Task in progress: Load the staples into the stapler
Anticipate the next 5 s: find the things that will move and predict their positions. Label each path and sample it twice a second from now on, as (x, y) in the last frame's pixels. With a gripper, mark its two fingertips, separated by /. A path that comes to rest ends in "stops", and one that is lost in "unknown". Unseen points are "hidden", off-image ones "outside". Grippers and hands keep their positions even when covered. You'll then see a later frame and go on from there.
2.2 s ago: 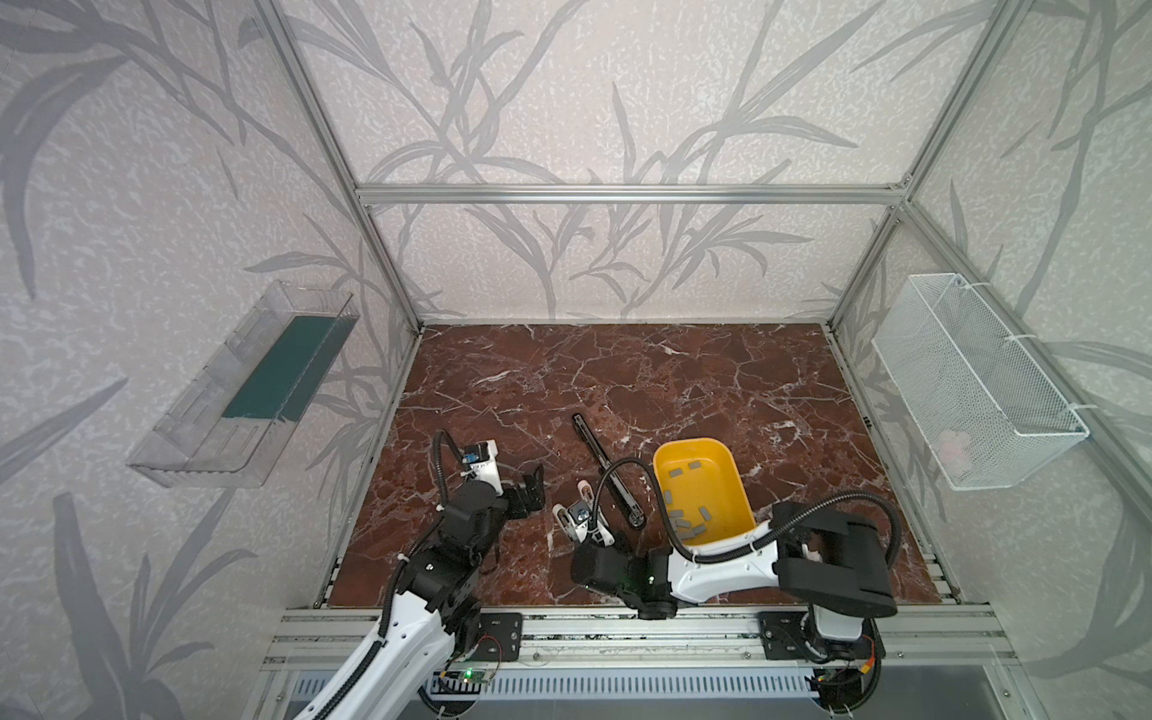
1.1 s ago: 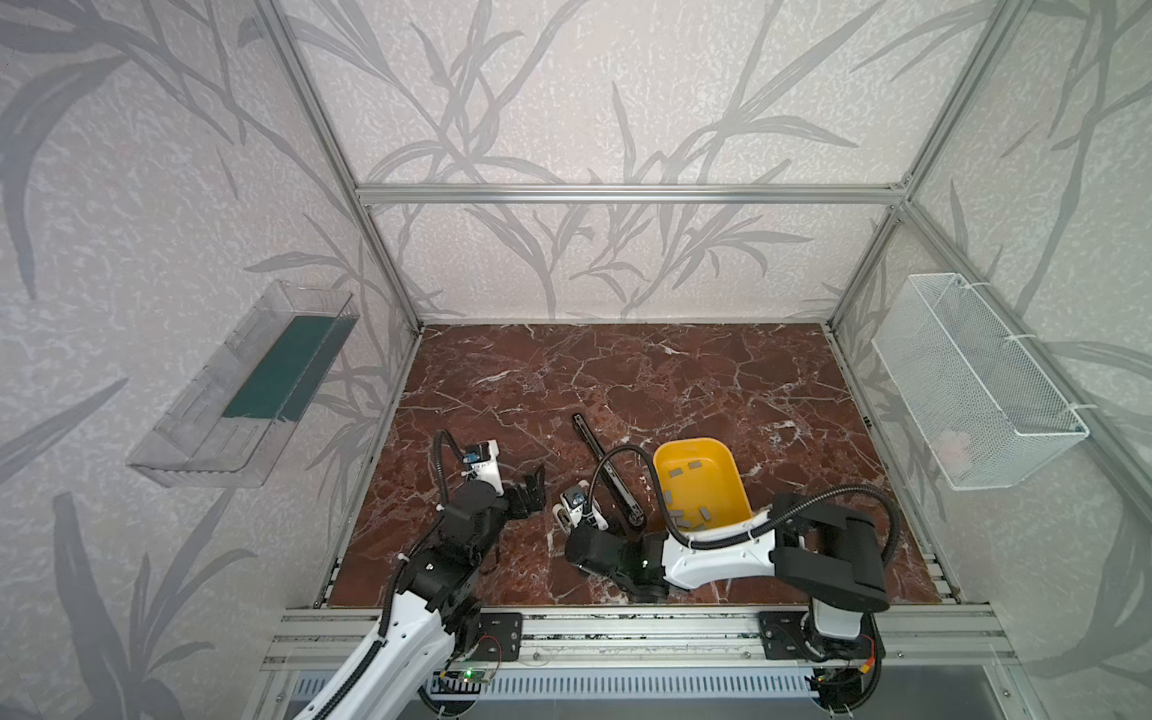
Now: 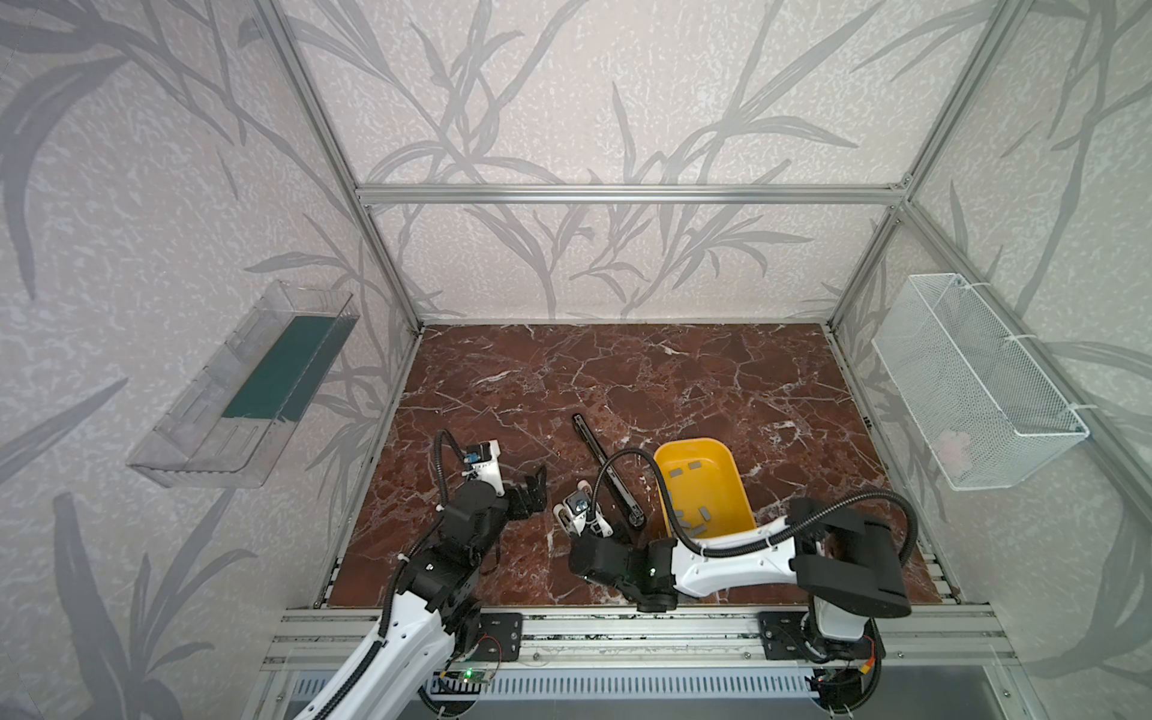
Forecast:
robot's left gripper: (502, 473)/(544, 468) (486, 485)/(528, 469) (479, 493)/(515, 470) (490, 483)/(524, 464) (497, 485)/(529, 467) (506, 486)/(533, 471) (516, 490)/(536, 478) (533, 503)/(550, 495) (547, 503)/(563, 498) (558, 516)/(573, 514) (555, 518)/(573, 518)
robot's right gripper: (571, 536)/(586, 525) (578, 568)/(606, 535) (574, 577)/(602, 543) (584, 575)/(609, 547) (581, 561)/(604, 538) (573, 556)/(590, 538) stops

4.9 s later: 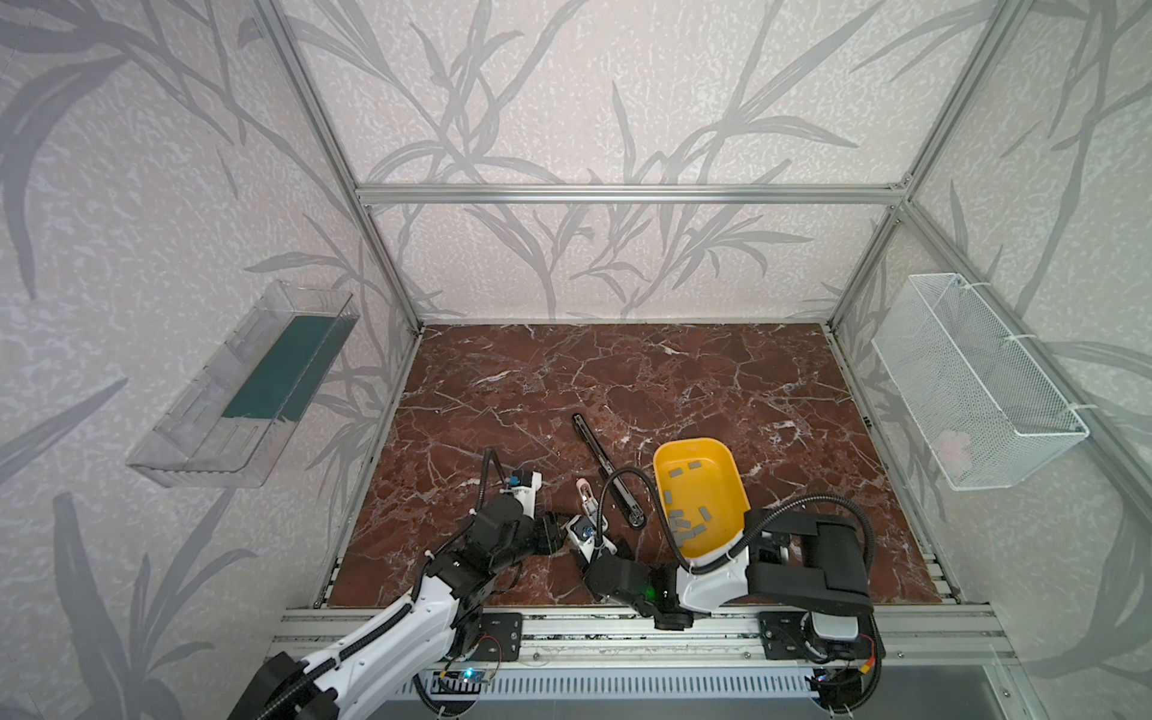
robot's left gripper: (557, 518)/(574, 517) (553, 516)/(570, 516) (553, 517)/(570, 517) (553, 517)/(570, 517) (554, 516)/(571, 516) (554, 516)/(571, 516) (554, 516)/(571, 516) (554, 516)/(571, 516) (551, 514)/(568, 514) (537, 508)/(556, 507) (504, 483)/(529, 477)

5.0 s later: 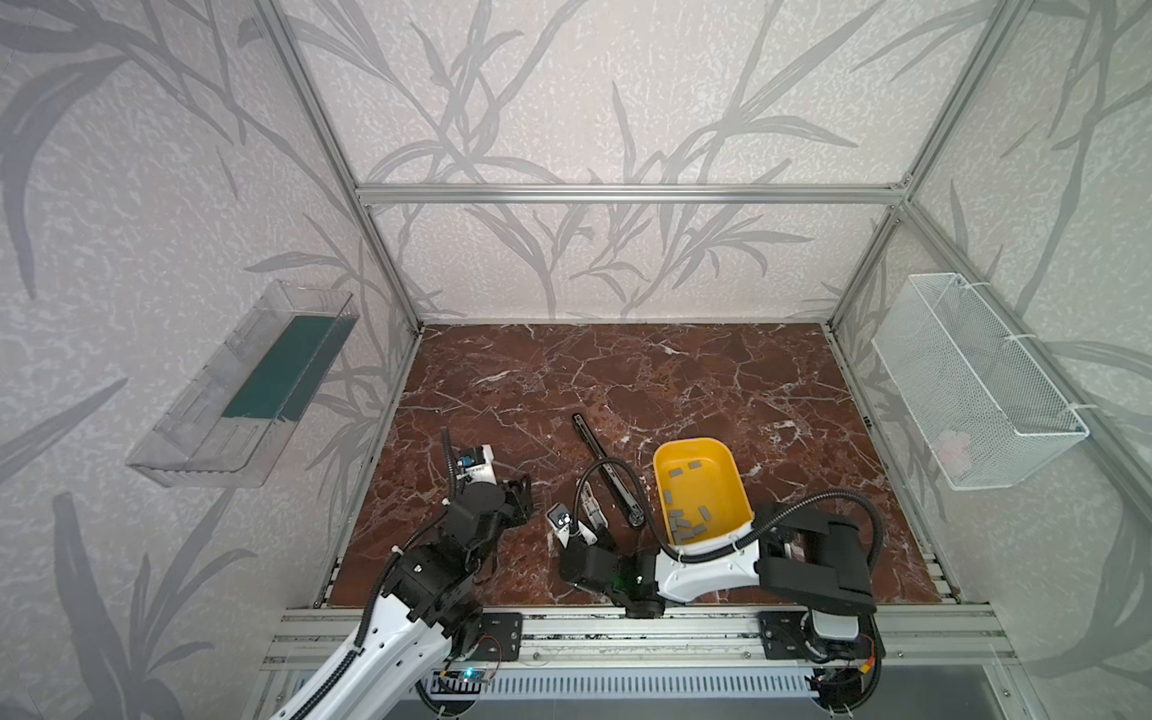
robot's left gripper: (504, 483)/(529, 477) (453, 471)/(491, 458) (469, 473)/(508, 463) (467, 473)/(512, 456) (459, 464)/(509, 449) (484, 462)/(533, 457) (492, 463)/(540, 460) (494, 462)/(543, 459) (522, 464)/(561, 465) (510, 455)/(545, 448) (535, 461)/(564, 457)
robot's right gripper: (558, 543)/(569, 533) (540, 524)/(550, 518) (540, 510)/(557, 504) (547, 516)/(579, 499) (592, 536)/(623, 514) (592, 546)/(619, 526) (587, 537)/(613, 521) (587, 527)/(605, 517) (588, 526)/(602, 518) stops

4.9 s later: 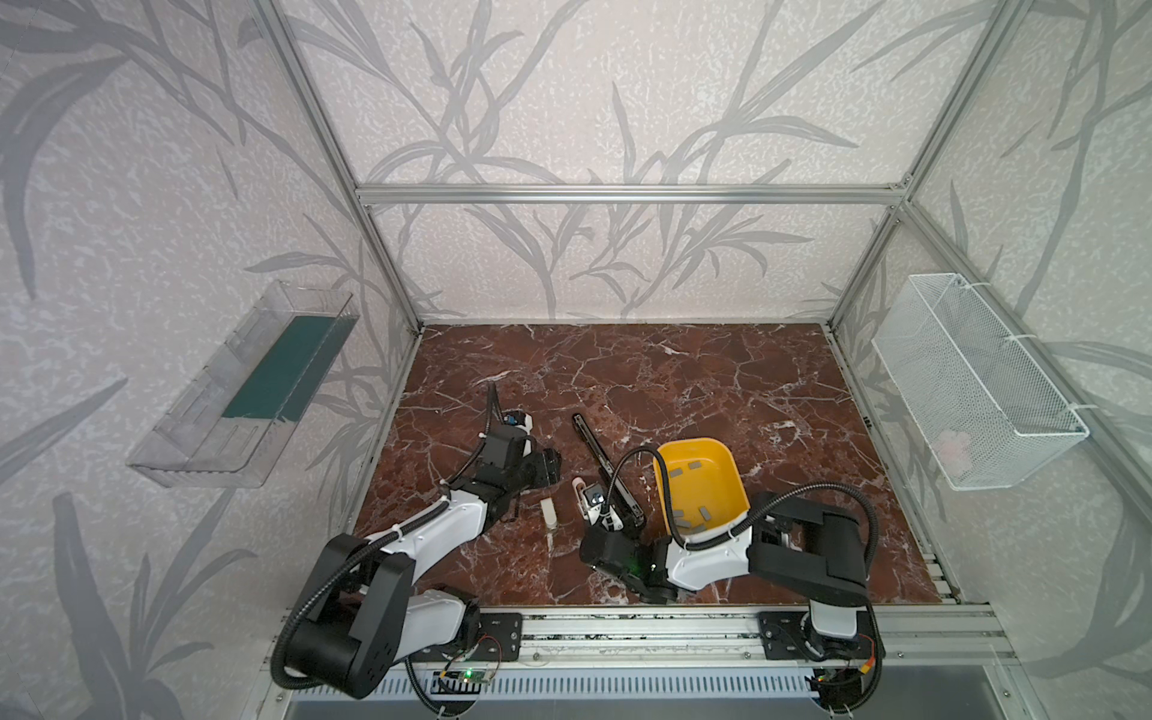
robot's left gripper: (531, 461)/(561, 457) (551, 459)/(577, 458) (570, 461)/(589, 463) (574, 475)/(592, 477) (576, 476)/(591, 478) (574, 482)/(589, 483) (583, 490)/(599, 492) (580, 492)/(599, 495) (578, 488)/(599, 493) (581, 493)/(598, 498) (591, 506)/(605, 512)

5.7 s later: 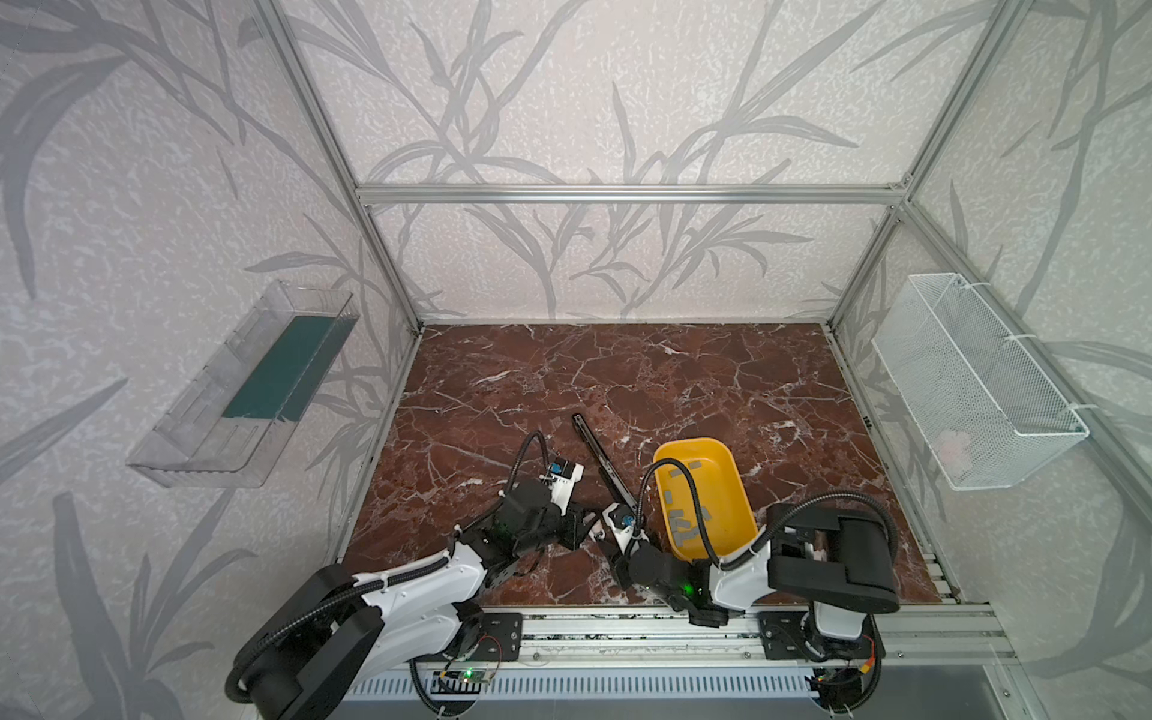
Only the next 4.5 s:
robot's left gripper: (592, 509)/(602, 513) (584, 506)/(594, 510) (583, 508)/(592, 511) (584, 510)/(592, 513) (586, 509)/(593, 512) (586, 509)/(593, 512) (572, 499)/(586, 504) (528, 452)/(574, 455) (533, 450)/(577, 449) (540, 449)/(583, 449)
robot's right gripper: (597, 540)/(613, 526) (594, 527)/(603, 519) (590, 520)/(596, 515) (590, 523)/(595, 518) (590, 523)/(595, 519) (590, 524)/(596, 520) (582, 525)/(601, 510) (610, 511)/(633, 495) (629, 507)/(661, 490) (625, 509)/(657, 490)

